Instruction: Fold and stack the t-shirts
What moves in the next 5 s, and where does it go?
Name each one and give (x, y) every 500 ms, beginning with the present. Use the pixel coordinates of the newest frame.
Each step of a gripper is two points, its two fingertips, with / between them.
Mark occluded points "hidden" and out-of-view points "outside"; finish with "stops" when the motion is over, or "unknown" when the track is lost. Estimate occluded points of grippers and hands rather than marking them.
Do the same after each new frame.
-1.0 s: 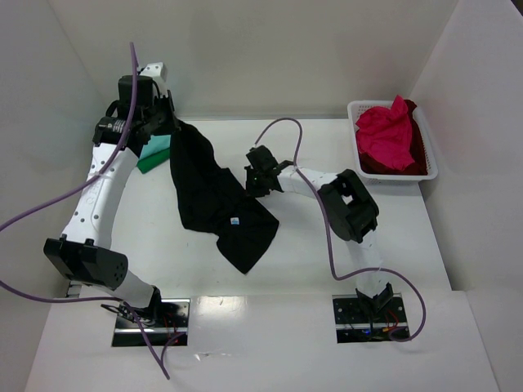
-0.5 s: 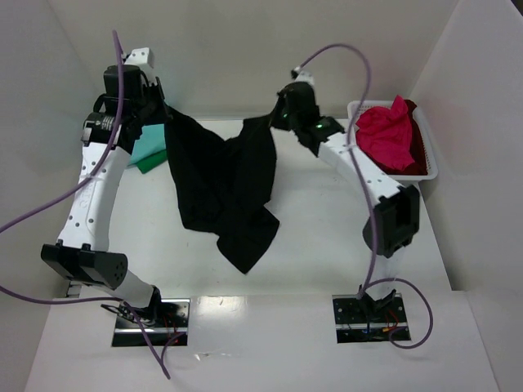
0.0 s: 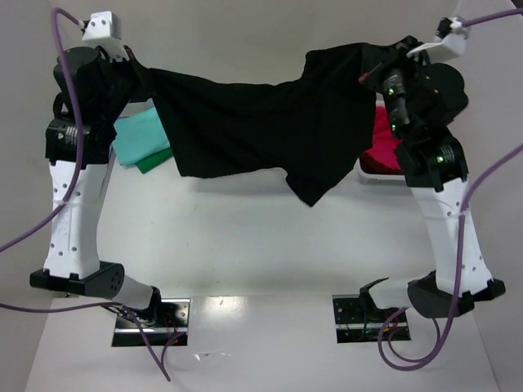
black t-shirt: (273, 124) (284, 156) (260, 212) (247, 230) (252, 220) (246, 210) (238, 197) stops
robot's left gripper: (152, 70)/(152, 70) (108, 118)/(108, 118) (94, 126)/(94, 126) (167, 161)/(167, 161) (179, 162)/(179, 162) (168, 138)/(168, 138) (167, 139)/(167, 139) (145, 135)/(167, 127) (142, 170)/(165, 159) (148, 198)/(169, 186) (145, 201)/(166, 190)
robot's right gripper: (367, 44)/(367, 44) (416, 85)/(416, 85) (412, 75)/(412, 75) (319, 147)/(319, 147) (301, 155)/(301, 155) (308, 127)/(308, 127) (306, 121)/(306, 121) (296, 115)/(317, 123) (307, 155)/(329, 166) (312, 179)/(330, 187) (309, 192)/(319, 194)

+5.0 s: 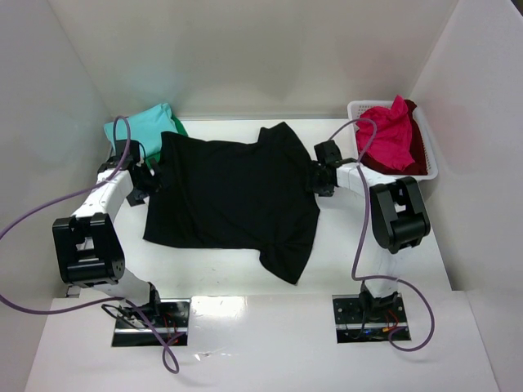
black t-shirt: (236, 197) (238, 197) (251, 198) (255, 198) (257, 198) (259, 198) (263, 196) stops
robot's left gripper: (144, 201)/(165, 190) (144, 202)/(166, 191) (147, 204)/(168, 194) (167, 204)/(184, 197) (175, 208)/(186, 204) (178, 207)/(178, 207) (171, 206)/(171, 206) (159, 212)/(177, 205) (172, 209)/(191, 202) (175, 229)/(196, 219) (186, 241)/(189, 239)
robot's right gripper: (308, 192)/(319, 194) (314, 192)/(314, 192) (326, 192)/(326, 192) (334, 194)/(334, 194) (337, 194)/(337, 194) (337, 194)/(337, 194) (343, 194)/(343, 194) (331, 188)/(346, 193) (320, 170)/(343, 179) (311, 204)/(334, 215) (308, 183)/(331, 195)

